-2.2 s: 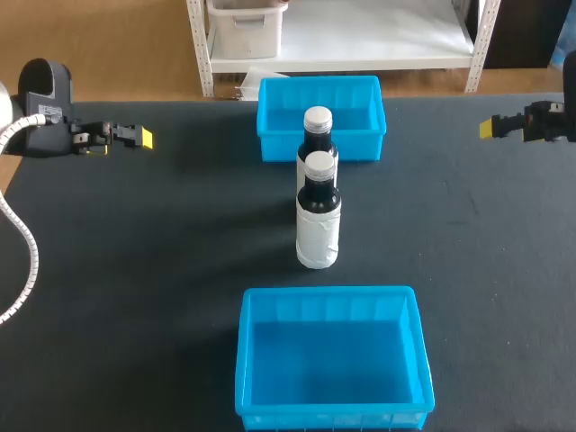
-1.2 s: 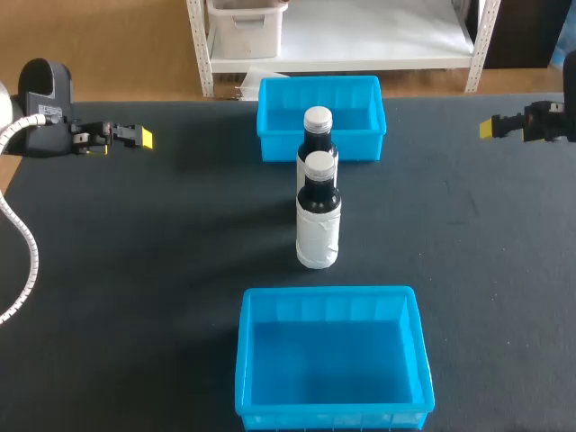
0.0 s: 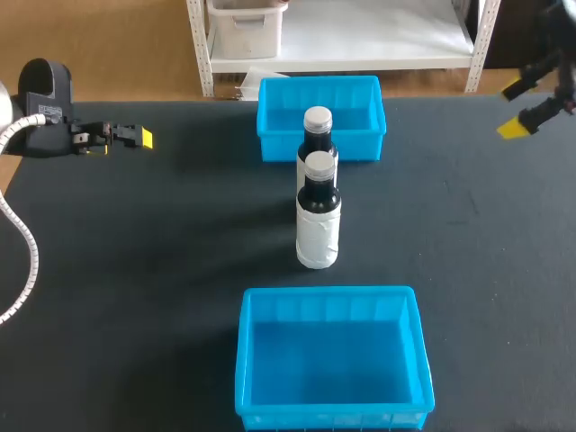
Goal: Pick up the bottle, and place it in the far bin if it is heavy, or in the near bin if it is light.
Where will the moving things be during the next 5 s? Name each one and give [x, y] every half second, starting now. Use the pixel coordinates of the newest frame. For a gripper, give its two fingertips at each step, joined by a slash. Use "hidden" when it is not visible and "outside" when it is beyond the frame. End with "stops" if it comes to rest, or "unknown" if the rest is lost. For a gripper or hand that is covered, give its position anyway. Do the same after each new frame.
robot's right gripper: [500, 134]/[502, 99] [444, 171]/[420, 133] [394, 193]/[381, 154] [367, 207]/[359, 163] [342, 205]/[335, 162] [324, 206]/[321, 165] [312, 209]/[310, 168] [310, 212]/[308, 171] [312, 207]/[310, 179] [312, 207]/[311, 181] [309, 200]/[308, 181]

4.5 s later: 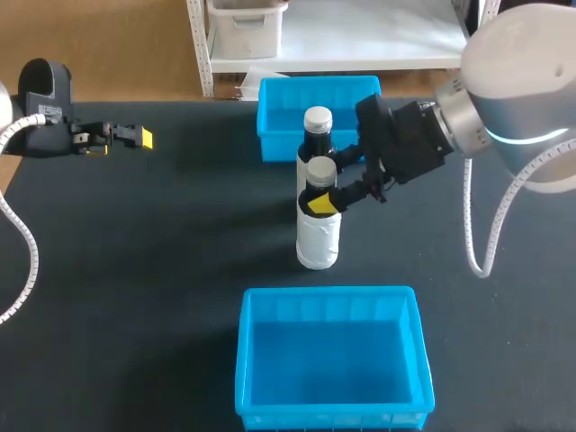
dark bottle with white wrap and cap: [320, 216] [318, 215] [318, 214] [322, 204] [340, 186] [379, 165] [408, 142] [414, 110] [420, 77] [380, 62] [343, 54]
robot's right gripper: [312, 207]/[311, 181] [309, 200]/[308, 181] [309, 199]/[308, 179] [311, 191]/[309, 171] [326, 169]/[324, 149] [374, 144]/[372, 126] [413, 123]/[412, 106] [434, 90]/[434, 74] [412, 55]/[412, 38] [370, 35]/[370, 20] [330, 32]/[331, 17]

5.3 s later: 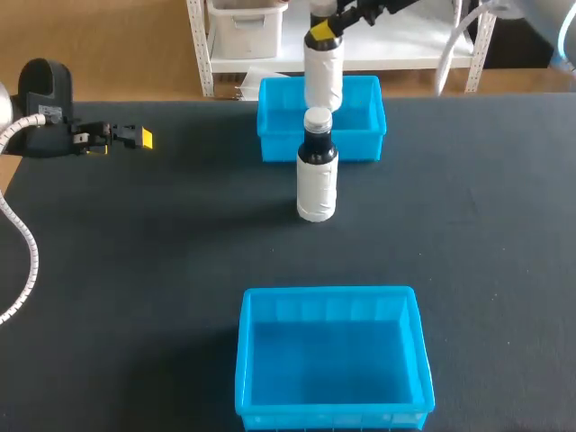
dark bottle with white wrap and cap: [324, 56] [302, 66] [296, 75] [292, 83] stops
robot's right gripper: [312, 35]/[314, 20] [291, 46]/[295, 31] [283, 56]/[288, 42] [280, 63]/[286, 49] [279, 67]/[287, 53] [277, 72]/[290, 49] [300, 71]/[317, 45] [360, 74]/[365, 54] [419, 76]/[413, 57] [435, 115]/[418, 95] [390, 143]/[379, 116]

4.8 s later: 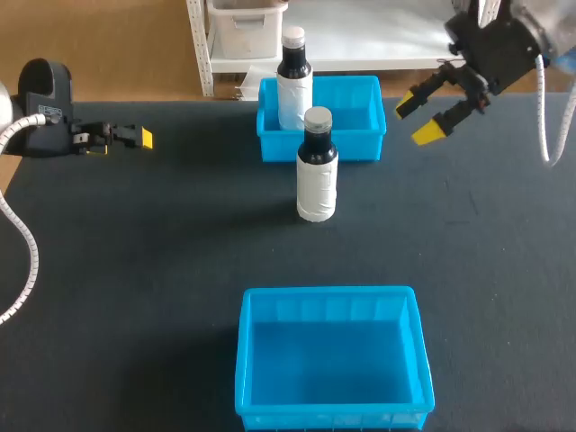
dark bottle with white wrap and cap: [318, 167] [318, 167] [318, 167] [318, 167] [318, 167] [318, 167] [318, 167] [318, 167] [326, 151] [337, 132] [361, 129]
robot's right gripper: [414, 140]/[398, 116] [362, 146]/[357, 115] [332, 157]/[333, 121] [312, 163]/[313, 127] [312, 157]/[312, 126] [310, 151]/[310, 131] [309, 150]/[309, 133] [309, 148]/[309, 132] [318, 131]/[317, 115] [329, 111]/[329, 93] [351, 107]/[352, 89]

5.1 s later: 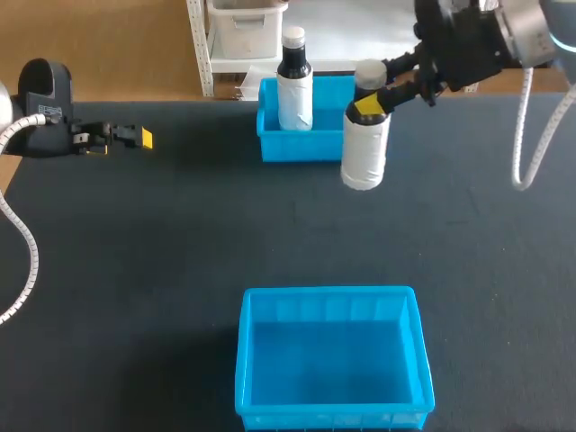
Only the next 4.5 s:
dark bottle with white wrap and cap: [366, 128] [402, 122] [424, 98] [420, 71] [394, 53] [369, 48] [352, 58] [350, 70] [346, 79] [344, 85]
robot's right gripper: [360, 106]/[361, 89] [398, 100]/[401, 82] [419, 76]/[422, 59] [416, 47]/[419, 30] [388, 30]/[391, 15] [362, 27]/[364, 12] [346, 38]/[348, 24] [343, 50]/[346, 36] [338, 61]/[341, 48] [337, 67]/[341, 54]

